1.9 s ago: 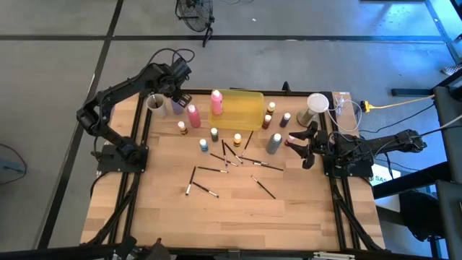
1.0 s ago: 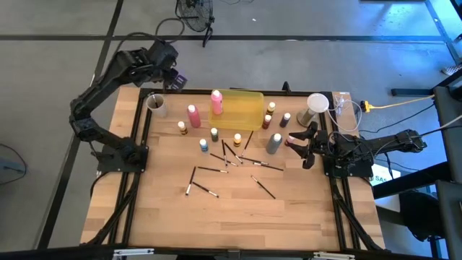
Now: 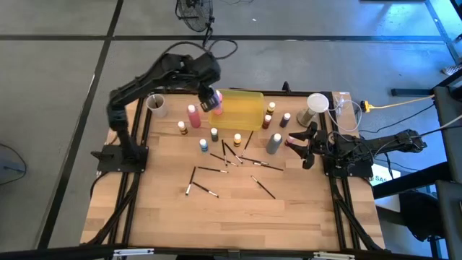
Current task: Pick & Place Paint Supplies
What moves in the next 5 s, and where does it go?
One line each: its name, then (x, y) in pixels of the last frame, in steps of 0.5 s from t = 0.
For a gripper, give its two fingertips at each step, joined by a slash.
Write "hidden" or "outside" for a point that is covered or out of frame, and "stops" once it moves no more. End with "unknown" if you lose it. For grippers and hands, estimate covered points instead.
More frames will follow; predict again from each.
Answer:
purple paint bottle: (212, 101) (215, 105) (218, 109) (219, 111) stops
robot's left gripper: (208, 88)/(210, 94) (213, 94)/(215, 99) (216, 96)/(219, 101) (217, 101)/(219, 105) (216, 103)/(218, 108) (216, 103)/(218, 108) (213, 103)/(216, 109) (213, 101)/(215, 107) (213, 85)/(215, 92) (188, 93)/(191, 100) (166, 118)/(169, 124)
robot's right gripper: (287, 144)/(289, 135) (286, 145)/(288, 136) (286, 145)/(288, 136) (286, 146)/(287, 137) (286, 147)/(287, 137) (286, 147)/(287, 137) (286, 147)/(287, 137) (286, 146)/(287, 137) (286, 146)/(287, 137) (295, 158)/(293, 146) (293, 169)/(290, 160)

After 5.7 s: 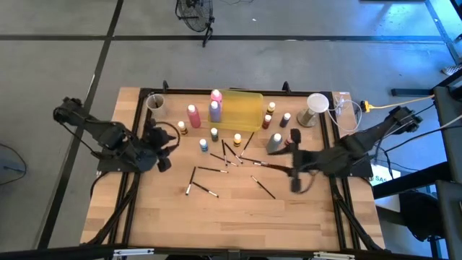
robot's left gripper: (177, 139)/(179, 145) (181, 142)/(183, 148) (188, 146)/(189, 153) (194, 145)/(195, 151) (197, 143)/(198, 150) (198, 147)/(199, 154) (201, 146)/(202, 153) (203, 147)/(203, 154) (203, 150)/(203, 157) (203, 150)/(203, 157) (201, 156)/(200, 162)
robot's right gripper: (267, 166)/(267, 156) (258, 172)/(263, 158) (260, 183)/(264, 171) (257, 186)/(260, 175) (255, 183)/(258, 172) (253, 182)/(257, 171) (250, 179)/(255, 170) stops

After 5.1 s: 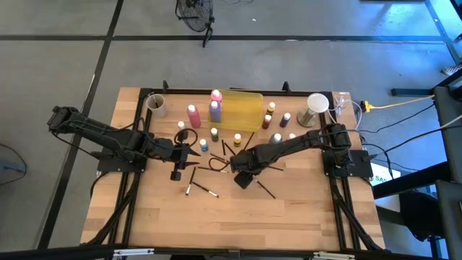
black paintbrush: (263, 187) (263, 187) (263, 187) (263, 187) (265, 188) (263, 191) hidden (204, 173) (200, 168) (196, 165) (196, 164)
robot's left gripper: (201, 156)/(199, 163) (200, 157)/(199, 164) (200, 157)/(199, 164) (200, 157)/(199, 164) (200, 158)/(199, 164) (201, 156)/(199, 163) (197, 159)/(194, 166) (198, 164)/(195, 171) (204, 159)/(201, 167) stops
robot's right gripper: (247, 180)/(254, 172) (250, 182)/(257, 175) (252, 180)/(256, 175) (253, 178)/(255, 176) (254, 178)/(254, 178) (249, 181)/(249, 181) (212, 172)/(212, 172) (194, 170)/(194, 170) (190, 166)/(190, 166) stops

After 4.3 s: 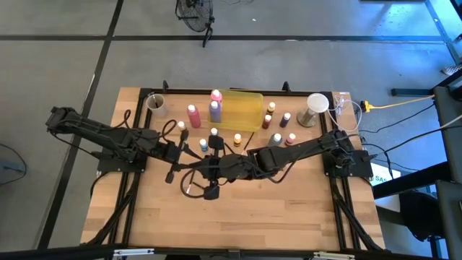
black paintbrush: (197, 165) (196, 165) (191, 155) (183, 140) (175, 124) (157, 104) (154, 101) (155, 103) stops
robot's left gripper: (204, 160)/(201, 167) (205, 159)/(203, 166) (204, 163)/(204, 164) (201, 160)/(201, 161) (177, 119)/(178, 119) (147, 94)/(147, 94) (152, 95)/(152, 95) (150, 96)/(150, 96) (152, 98)/(152, 98) (153, 98)/(155, 99) (161, 94)/(163, 95)
robot's right gripper: (189, 165)/(189, 165) (188, 163)/(188, 163) (189, 162)/(189, 162) (195, 157)/(198, 149) (215, 166)/(223, 155) (231, 164)/(240, 155) (236, 149)/(246, 140) (238, 142)/(247, 133) (240, 122)/(250, 115) (241, 121)/(250, 114) (240, 130)/(249, 122)

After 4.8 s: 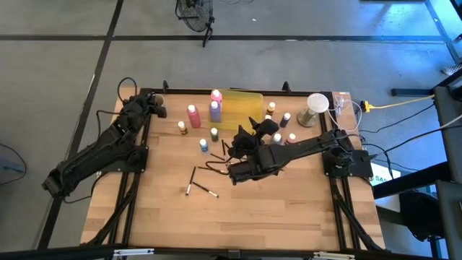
robot's left gripper: (153, 95)/(155, 96) (164, 96)/(167, 98) (163, 95)/(170, 99) (169, 99)/(174, 105) (171, 105)/(176, 110) (175, 109)/(179, 115) (179, 117)/(182, 123) (180, 120)/(183, 127) (180, 118)/(184, 128) (183, 122)/(187, 133) (180, 119)/(186, 131)
robot's right gripper: (240, 125)/(250, 118) (240, 137)/(249, 129) (240, 145)/(248, 135) (242, 146)/(248, 136) (241, 144)/(248, 134) (241, 144)/(248, 134) (242, 144)/(249, 135) (243, 149)/(250, 139) (244, 156)/(251, 146) stops

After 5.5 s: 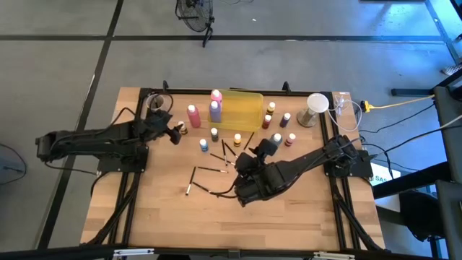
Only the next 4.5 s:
robot's left gripper: (173, 116)/(183, 125) (174, 119)/(184, 127) (178, 120)/(187, 130) (179, 121)/(188, 131) (180, 122)/(189, 131) (182, 123)/(188, 130) (183, 125)/(187, 129) (183, 126)/(187, 130) stops

